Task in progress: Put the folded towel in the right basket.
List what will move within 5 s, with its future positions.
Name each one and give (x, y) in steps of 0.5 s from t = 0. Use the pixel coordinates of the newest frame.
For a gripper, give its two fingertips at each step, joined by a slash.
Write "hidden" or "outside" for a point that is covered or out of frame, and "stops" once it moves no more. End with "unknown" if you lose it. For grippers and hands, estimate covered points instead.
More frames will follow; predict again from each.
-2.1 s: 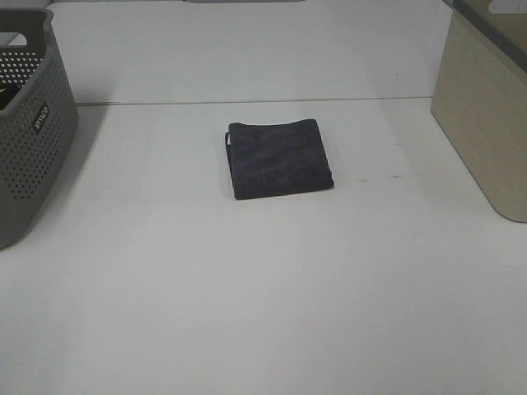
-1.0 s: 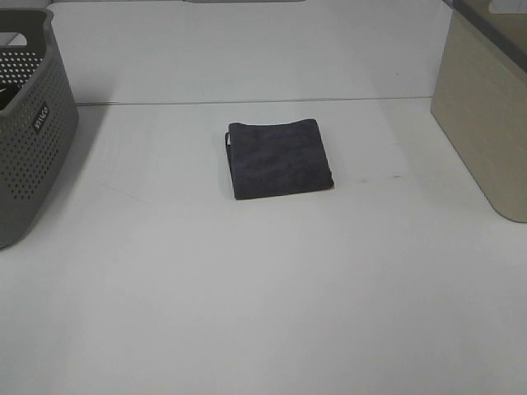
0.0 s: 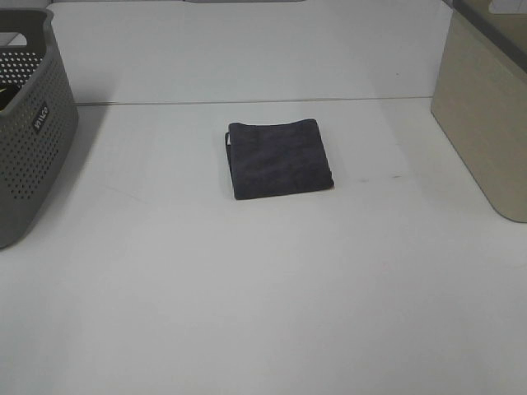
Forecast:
black robot gripper: outside outside outside outside outside outside (381, 16)/(440, 19) (331, 65)/(381, 68) (302, 110)/(346, 113) (293, 145)/(334, 148) (294, 150)/(332, 160)

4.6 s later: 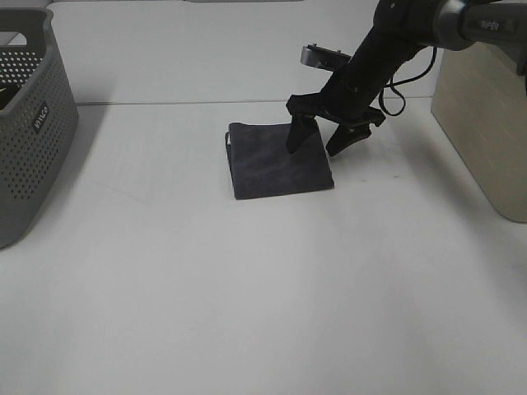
folded dark grey towel: (279, 159) (279, 159) (277, 158) (283, 151) (319, 95) (387, 18) (504, 7) hidden hidden hidden hidden
black robot gripper: (291, 152)/(331, 155) (295, 150)/(332, 161) (299, 157)/(320, 159) (304, 142)/(315, 140) (333, 69)/(341, 67) outside outside outside outside outside outside

